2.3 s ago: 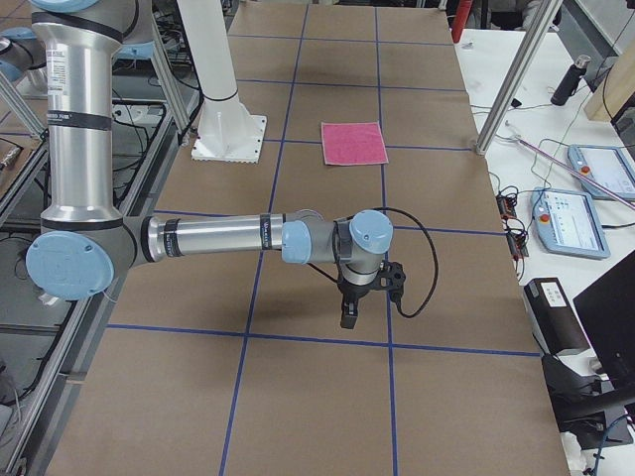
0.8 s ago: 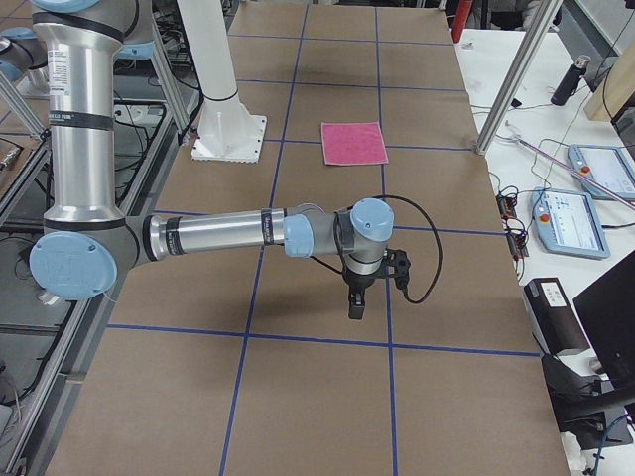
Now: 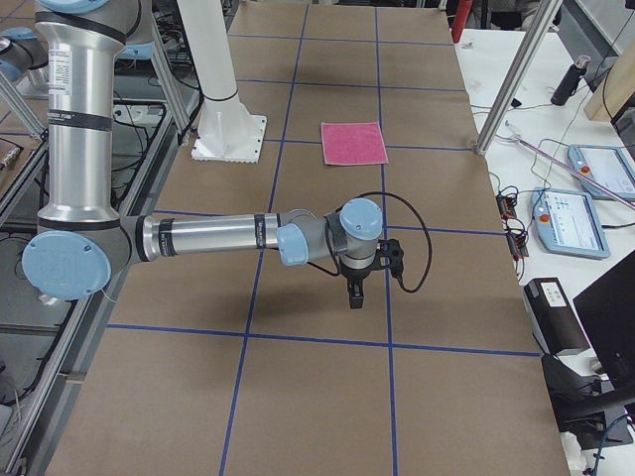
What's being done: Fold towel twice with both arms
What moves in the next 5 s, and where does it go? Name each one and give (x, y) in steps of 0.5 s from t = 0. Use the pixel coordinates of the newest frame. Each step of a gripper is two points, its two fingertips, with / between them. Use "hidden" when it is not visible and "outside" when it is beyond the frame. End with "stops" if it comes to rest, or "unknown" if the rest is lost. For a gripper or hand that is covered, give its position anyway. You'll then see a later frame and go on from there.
robot's left gripper: outside/(360, 0) outside/(362, 4) (365, 7)/(367, 13) (364, 23)/(367, 28) (363, 32)/(368, 36) stops
robot's right gripper: (351, 273)/(354, 304) (348, 233)/(347, 261) (346, 181)/(340, 203) (333, 151)/(324, 171) (326, 146)/(315, 164) (328, 146)/(318, 163) (329, 152)/(320, 165) (331, 154)/(323, 166) (332, 157)/(325, 167) stops

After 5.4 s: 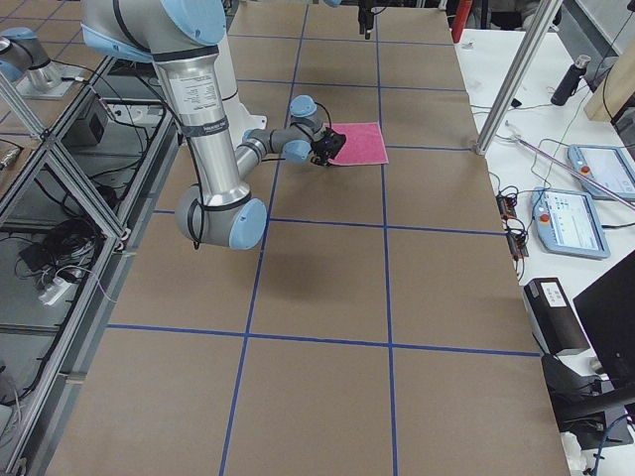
robot's left gripper: (361, 35)/(366, 40) (361, 35)/(366, 40) (361, 36)/(366, 40) (361, 36)/(366, 40) (361, 36)/(366, 40) (361, 36)/(366, 40) (361, 36)/(366, 41) (362, 45)/(368, 50) (355, 75)/(363, 81) (336, 101)/(344, 107) (323, 113)/(329, 118)
robot's right gripper: (333, 159)/(329, 165) (332, 159)/(329, 164) (333, 159)/(329, 164) (332, 158)/(328, 164) (331, 158)/(328, 163) (331, 158)/(328, 162) (329, 160)/(329, 160) (329, 160)/(329, 160) (324, 162)/(324, 162) (319, 158)/(319, 158) (319, 158)/(319, 158)

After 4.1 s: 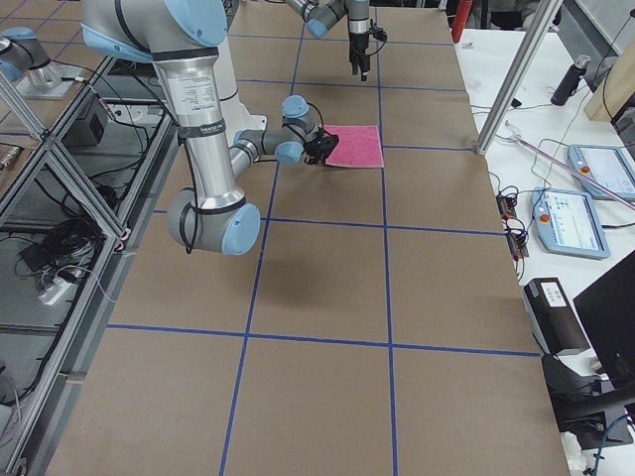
robot's left gripper: (352, 81)/(360, 86) (333, 103)/(341, 109) (321, 114)/(327, 119) (316, 121)/(321, 125) (317, 125)/(321, 129) (317, 126)/(321, 129) (318, 126)/(320, 128) (319, 127)/(319, 127) (317, 122)/(317, 122) stops
robot's right gripper: (323, 161)/(323, 161) (319, 158)/(319, 158) (319, 158)/(319, 158) (319, 158)/(319, 158) (318, 158)/(318, 158) (318, 158)/(318, 158) (318, 158)/(318, 158) (318, 158)/(318, 158) (318, 157)/(318, 157) (315, 153)/(315, 153) (314, 151)/(314, 152)

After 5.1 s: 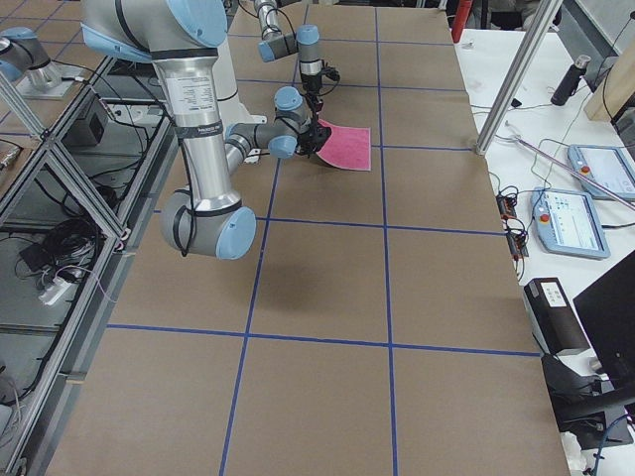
pink and grey towel: (343, 146) (348, 146) (351, 146) (354, 147) stops
robot's left gripper: (317, 120)/(317, 120) (337, 117)/(337, 117) (353, 118)/(353, 118) (359, 120)/(359, 120) (361, 121)/(361, 121) (362, 123)/(362, 123) (364, 119)/(370, 121) (369, 112)/(378, 115) stops
robot's right gripper: (315, 151)/(315, 151) (331, 152)/(331, 152) (350, 156)/(350, 156) (358, 159)/(358, 159) (359, 160)/(359, 160) (363, 158)/(359, 162) (367, 154)/(358, 163) (363, 151)/(354, 161) (352, 151)/(339, 160) stops

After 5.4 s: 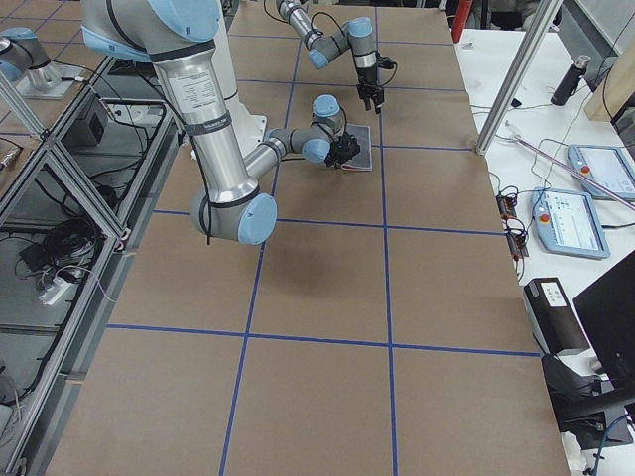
pink and grey towel: (356, 148) (355, 148) (353, 149) (346, 149) (332, 149) (320, 149) stops
robot's left gripper: (369, 110)/(378, 113) (369, 110)/(378, 113) (369, 110)/(378, 113) (369, 110)/(378, 113) (366, 111)/(375, 114) (351, 117)/(360, 120) (336, 122)/(345, 125) (328, 127)/(336, 130) (327, 129)/(333, 132) stops
robot's right gripper: (350, 158)/(337, 167) (345, 162)/(341, 165) (343, 161)/(343, 161) (327, 151)/(327, 151) (305, 145)/(304, 146) (295, 142)/(294, 143) (301, 135)/(288, 143) (313, 133)/(293, 144) (320, 139)/(301, 151) stops

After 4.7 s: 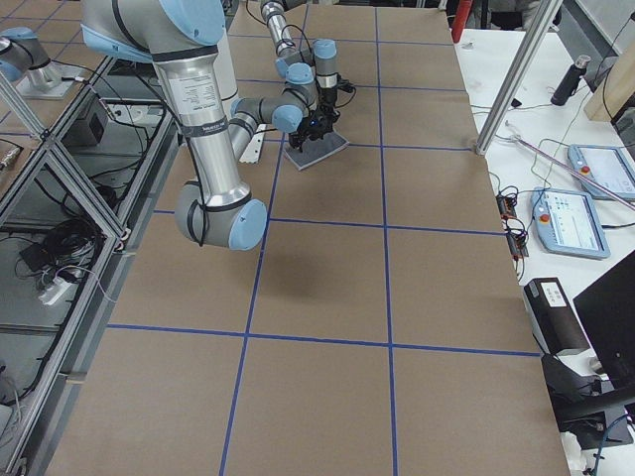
pink and grey towel: (316, 149) (322, 146) (328, 145) (338, 147) (348, 148) stops
robot's left gripper: (330, 132)/(330, 132) (332, 132)/(332, 132) (356, 133)/(356, 133) (378, 138)/(381, 139) (382, 129)/(391, 133) (363, 120)/(374, 123) (335, 125)/(346, 128) (328, 129)/(337, 132) (325, 133)/(332, 136) (326, 136)/(328, 137) (327, 136)/(327, 136)
robot's right gripper: (321, 139)/(302, 151) (322, 139)/(303, 151) (328, 140)/(309, 153) (333, 145)/(314, 157) (337, 145)/(319, 158) (348, 145)/(329, 159) (351, 147)/(332, 161) (356, 154)/(339, 170) (357, 162)/(341, 178) stops

